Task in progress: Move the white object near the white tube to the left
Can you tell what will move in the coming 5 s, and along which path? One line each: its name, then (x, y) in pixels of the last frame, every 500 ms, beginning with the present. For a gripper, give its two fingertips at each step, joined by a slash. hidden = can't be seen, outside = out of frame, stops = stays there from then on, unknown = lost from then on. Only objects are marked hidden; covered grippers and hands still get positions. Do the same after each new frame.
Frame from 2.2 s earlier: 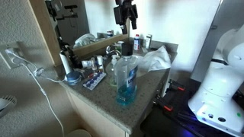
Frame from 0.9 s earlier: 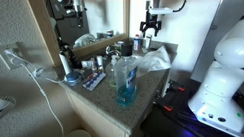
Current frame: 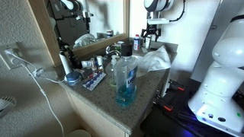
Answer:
white and blue blister pack: (144, 50) (144, 50) (144, 50) (144, 50) (144, 50) (144, 50) (144, 50) (143, 49) (141, 47) (138, 46) (133, 46)
gripper: (155, 42)/(145, 43) (156, 43)/(146, 44) (153, 46)/(144, 46) (152, 49)/(143, 48) (151, 51)/(145, 51) (148, 52)/(147, 52) (148, 52)/(147, 52) (146, 51)/(146, 51) (144, 47)/(144, 47) (142, 45)/(142, 45) (138, 43)/(138, 43)

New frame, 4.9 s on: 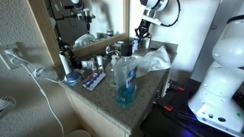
white and blue blister pack: (134, 46) (126, 46) (119, 47) (113, 48) (107, 52) (102, 57) (100, 61) (98, 66) (97, 69) (96, 71) (96, 72)
gripper: (139, 43)/(138, 43) (132, 43)/(132, 43) (128, 42)/(127, 41) (122, 41)/(122, 41) (117, 45)/(117, 44) (113, 51)/(113, 51) (110, 55)/(110, 55) (108, 60)/(108, 60) (107, 64)/(107, 63) (107, 66)/(107, 65) (106, 66)/(106, 66)

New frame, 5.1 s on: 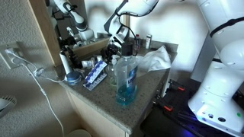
white and blue blister pack: (96, 72) (95, 71) (93, 67) (91, 65) (96, 68) (102, 75) (104, 81) stops
gripper: (106, 66)/(106, 66) (105, 65)/(105, 65) (108, 67)/(102, 62) (111, 68)/(100, 59) (117, 69)/(105, 61) (121, 69)/(109, 63) (121, 69)/(108, 64) (121, 71)/(109, 67) (120, 67)/(108, 64) (121, 58)/(110, 56) (122, 43)/(111, 41)

